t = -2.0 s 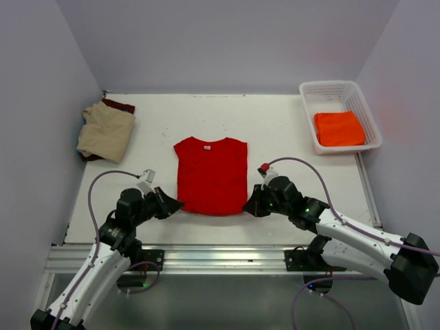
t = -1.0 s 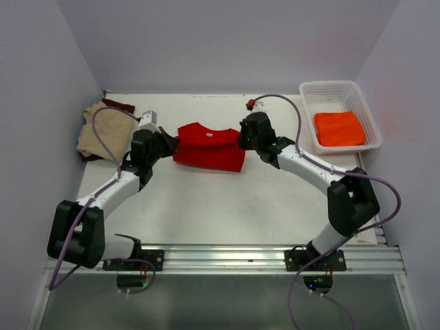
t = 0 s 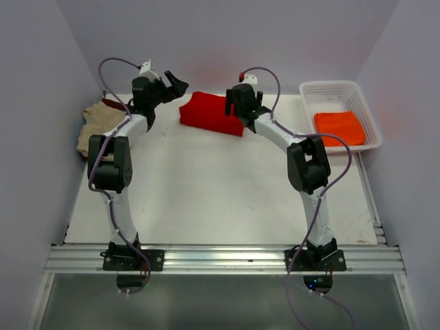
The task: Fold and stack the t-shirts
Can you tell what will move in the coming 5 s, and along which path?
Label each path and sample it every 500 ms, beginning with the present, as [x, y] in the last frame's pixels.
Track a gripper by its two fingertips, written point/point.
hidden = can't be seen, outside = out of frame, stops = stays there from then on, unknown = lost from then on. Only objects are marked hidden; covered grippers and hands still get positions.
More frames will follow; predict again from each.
red t-shirt: [212, 114] [212, 114] [217, 125] [231, 149] [238, 170] [235, 173] [230, 186] [226, 194] [224, 194] stops
robot's left gripper: [172, 89]/[187, 85] [193, 107]/[193, 107] [192, 137]/[192, 137] [185, 138]/[185, 138] [224, 143]/[224, 143] [239, 167]/[239, 167] [223, 202]/[223, 202] [221, 210]/[221, 210] [217, 205]/[217, 205] [183, 197]/[197, 194] [175, 216]/[191, 210]
robot's right gripper: [231, 108]/[251, 109] [221, 116]/[221, 116] [227, 138]/[227, 138] [240, 163]/[240, 163] [247, 188]/[247, 188] [250, 188]/[250, 188] [251, 184]/[251, 184] [236, 177]/[236, 177] [235, 202]/[235, 202] stops

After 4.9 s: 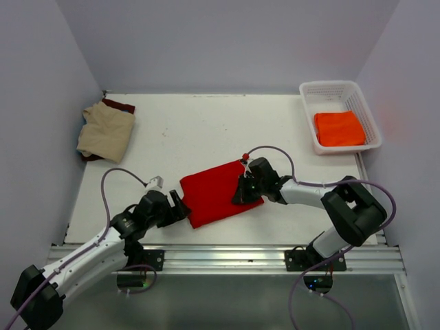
red t-shirt: [221, 194] [221, 192] [223, 188] [225, 188] [179, 151] [130, 109] [99, 98] [105, 128] [104, 134] stops
robot's left gripper: [174, 217]/[190, 211] [195, 205]/[208, 199] [206, 197]/[216, 191] [213, 192]/[213, 192] [180, 151]/[180, 150] [127, 95]/[127, 95] [90, 106]/[91, 105] [97, 142]/[98, 141] [82, 137]/[91, 117] [103, 134]/[107, 124] [110, 133]/[116, 117]
robot's right gripper: [232, 201]/[232, 201] [232, 200]/[232, 200] [230, 199]/[230, 199] [231, 201]/[231, 201] [233, 190]/[242, 186] [238, 198]/[246, 195] [242, 199]/[250, 196] [241, 198]/[248, 195] [244, 205]/[252, 201] [243, 203]/[251, 199] [243, 200]/[253, 197]

